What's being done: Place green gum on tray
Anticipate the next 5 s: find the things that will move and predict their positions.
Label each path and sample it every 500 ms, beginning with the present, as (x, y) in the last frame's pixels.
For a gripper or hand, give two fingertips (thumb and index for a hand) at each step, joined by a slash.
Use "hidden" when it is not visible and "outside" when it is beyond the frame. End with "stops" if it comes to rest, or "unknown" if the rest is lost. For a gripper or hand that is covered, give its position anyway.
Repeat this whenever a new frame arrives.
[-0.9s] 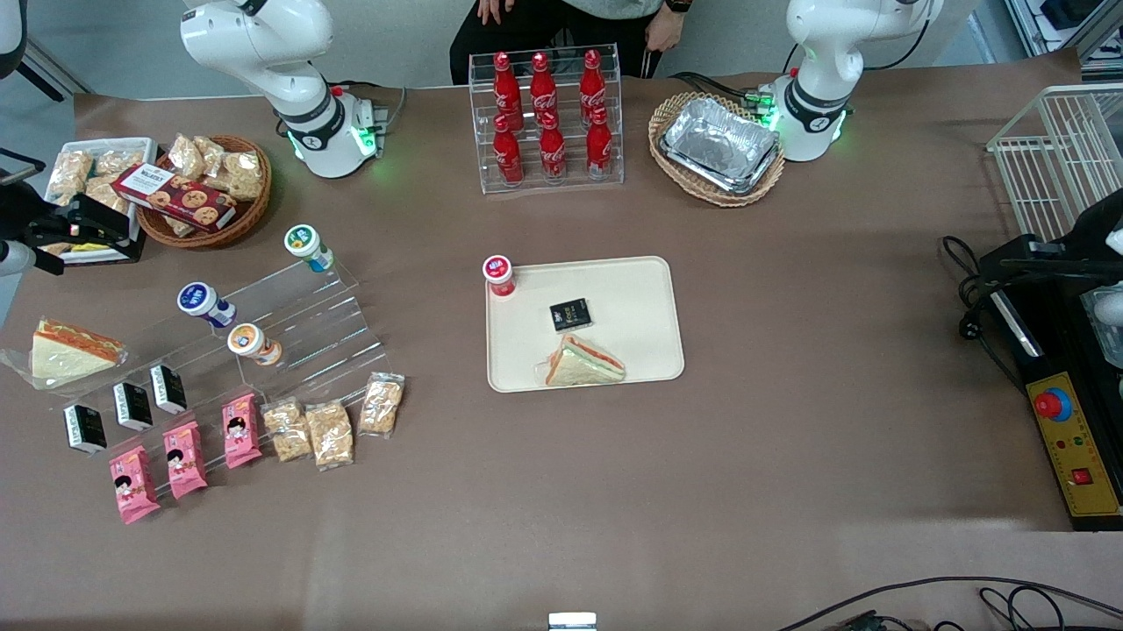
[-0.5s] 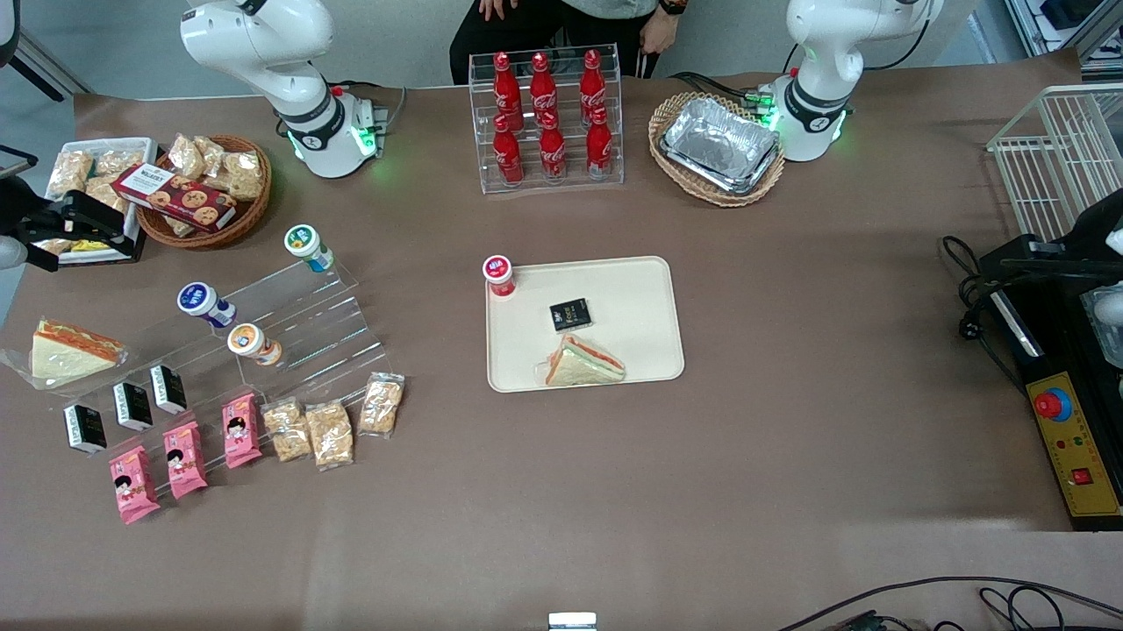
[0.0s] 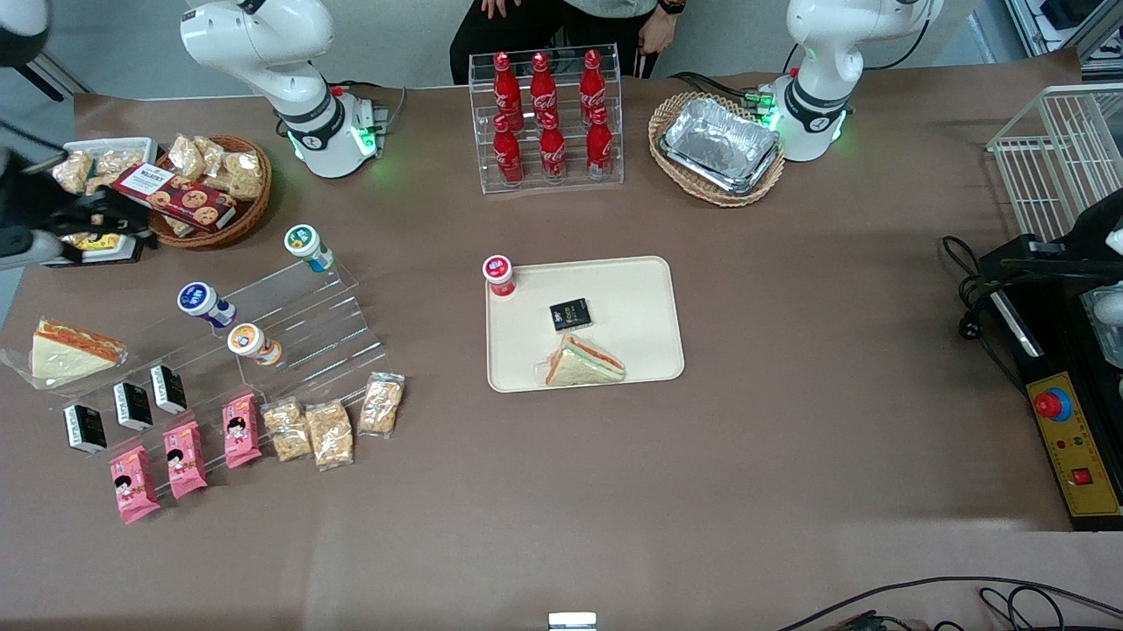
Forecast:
green-capped gum bottle: (307, 247) (307, 247) (307, 247) (307, 247) (307, 247) (307, 247) (307, 247) (310, 253) (303, 248) (297, 223) (357, 206)
gripper: (91, 257)/(159, 243) (172, 196)/(234, 185) (215, 216)/(272, 208) (242, 230)/(294, 227) (262, 235)/(312, 234) (275, 243)/(323, 243) (288, 248)/(328, 249) (295, 251)/(325, 252) (283, 244)/(315, 242) (273, 218)/(307, 213) (320, 190)/(356, 188)

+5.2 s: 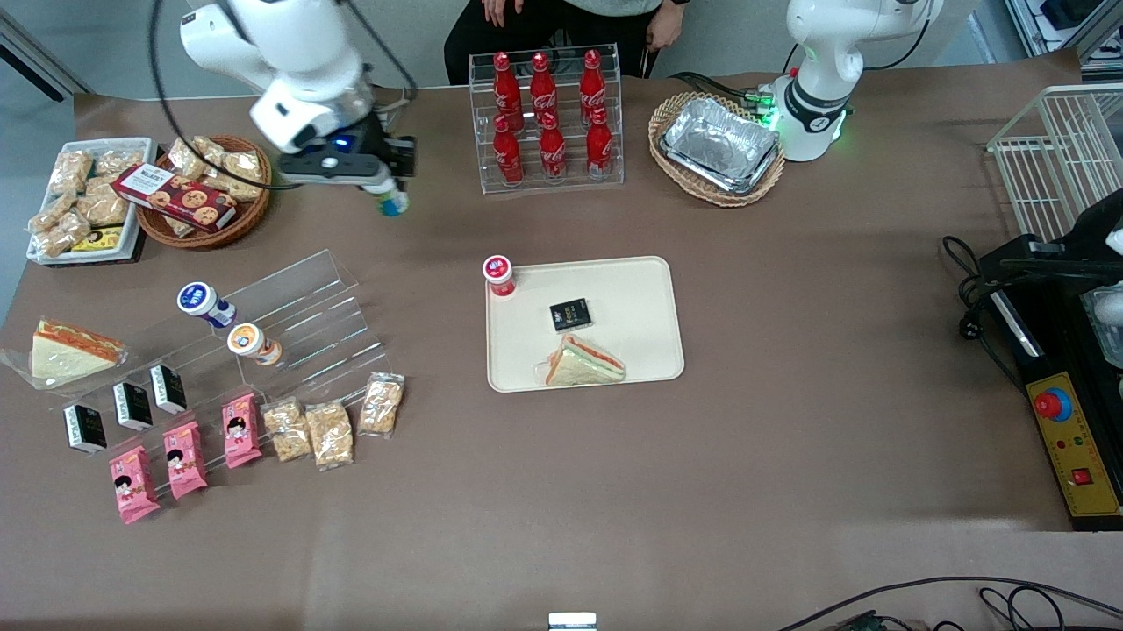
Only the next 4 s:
green-capped gum bottle: (388, 198) (474, 228) hidden hidden hidden hidden hidden hidden (526, 301)
human hand on the right: (649, 44)/(654, 53) (646, 44)/(651, 53) (646, 44)/(651, 53) (644, 45)/(648, 56) (637, 49)/(641, 61) (634, 51)/(637, 65) (631, 54)/(635, 68) stops
gripper: (366, 186)/(402, 186) (454, 215)/(487, 217) (494, 275)/(524, 276) (509, 292)/(537, 293) (511, 300)/(538, 301) (510, 304)/(545, 305) (485, 299)/(534, 302) (357, 253)/(418, 256) (116, 262)/(181, 257)

